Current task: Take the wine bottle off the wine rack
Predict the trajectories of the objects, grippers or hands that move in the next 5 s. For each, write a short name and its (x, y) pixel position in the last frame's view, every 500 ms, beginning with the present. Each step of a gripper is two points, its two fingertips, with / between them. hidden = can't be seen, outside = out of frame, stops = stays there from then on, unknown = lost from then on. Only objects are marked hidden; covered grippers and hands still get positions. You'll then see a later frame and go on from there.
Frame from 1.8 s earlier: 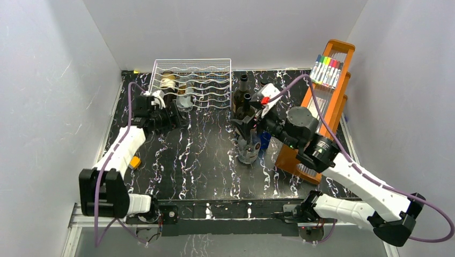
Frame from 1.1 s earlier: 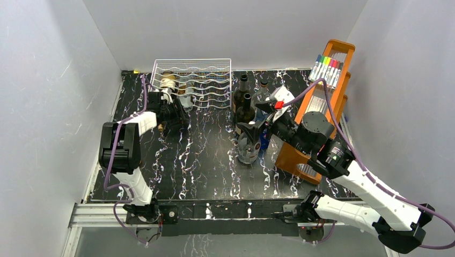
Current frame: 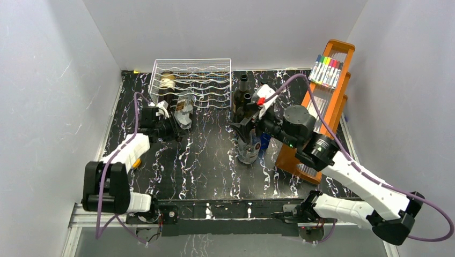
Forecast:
clear square liquor bottle: (184, 114) (190, 128) (189, 136) (189, 138) (189, 137) (192, 138) (195, 139) (199, 139) (210, 135) (227, 129) (227, 129)
robot's left gripper: (181, 135)/(186, 134) (179, 142)/(184, 141) (176, 146)/(181, 145) (174, 146)/(179, 145) (173, 135)/(180, 134) (170, 124)/(185, 124) (184, 121)/(189, 122) (190, 115)/(195, 117) (216, 108)/(221, 110) (230, 106)/(235, 109) (220, 105)/(234, 113)
robot's right gripper: (230, 123)/(246, 105) (204, 138)/(212, 116) (193, 144)/(198, 123) (188, 151)/(191, 130) (183, 144)/(188, 128) (185, 143)/(193, 129) (187, 144)/(195, 130) (195, 134)/(209, 116) (224, 117)/(244, 97) (247, 113)/(270, 95) (245, 115)/(267, 97)

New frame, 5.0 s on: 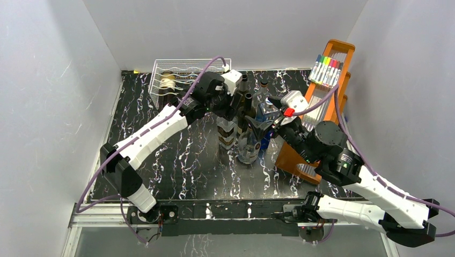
dark wine bottle with gold cap: (166, 97) (166, 97) (166, 97) (166, 97) (166, 97) (166, 99) (165, 108) (165, 117) (167, 125) (171, 129) (172, 130)
robot's left gripper: (225, 105)/(237, 113) (195, 99)/(213, 108) (147, 115)/(166, 111) (155, 118)/(168, 115) (161, 122)/(169, 121) (162, 123)/(167, 122) (163, 133)/(168, 132) (165, 144)/(170, 142) (165, 147)/(170, 144) (171, 151)/(176, 148) (172, 152)/(176, 148)
robot's right gripper: (245, 115)/(268, 97) (244, 117)/(266, 99) (243, 117)/(264, 99) (242, 119)/(263, 101) (242, 119)/(263, 101) (239, 122)/(259, 104) (237, 123)/(256, 104) (221, 131)/(236, 110) (199, 146)/(205, 122) (185, 150)/(187, 127) (182, 150)/(179, 131)

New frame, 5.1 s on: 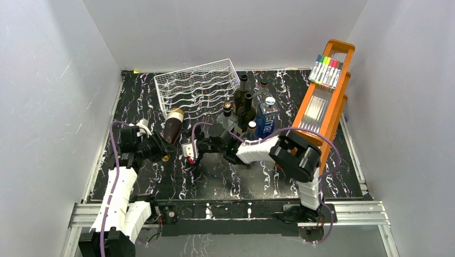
dark wine bottle with gold cap: (172, 130) (172, 130) (173, 127) (175, 130) (178, 134) (181, 138) (188, 138) (198, 138) (205, 137) (209, 134) (210, 131)
robot's left gripper: (172, 152)/(176, 148) (171, 150)/(175, 147) (164, 143)/(179, 134) (153, 123)/(171, 114) (159, 113)/(168, 107) (161, 104)/(167, 100) (152, 109)/(167, 99) (139, 93)/(156, 84) (144, 99)/(161, 91) (154, 96)/(171, 91) (163, 85)/(182, 84)
robot's right gripper: (184, 152)/(181, 132) (170, 144)/(168, 125) (164, 144)/(164, 129) (167, 144)/(167, 131) (172, 148)/(172, 136) (173, 160)/(172, 149) (182, 142)/(185, 132) (189, 133)/(194, 125) (191, 129)/(197, 122) (197, 120)/(204, 114) (198, 110)/(210, 101)

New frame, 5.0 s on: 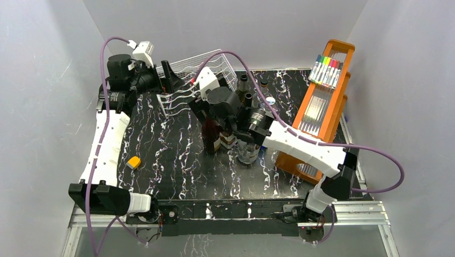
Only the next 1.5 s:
robot's left gripper: (166, 81)/(184, 81) (177, 60)/(199, 65) (138, 46)/(166, 53) (143, 52)/(170, 57)
robot's right gripper: (197, 106)/(216, 93) (245, 74)/(273, 64) (294, 70)/(327, 65) (301, 70)/(334, 66)

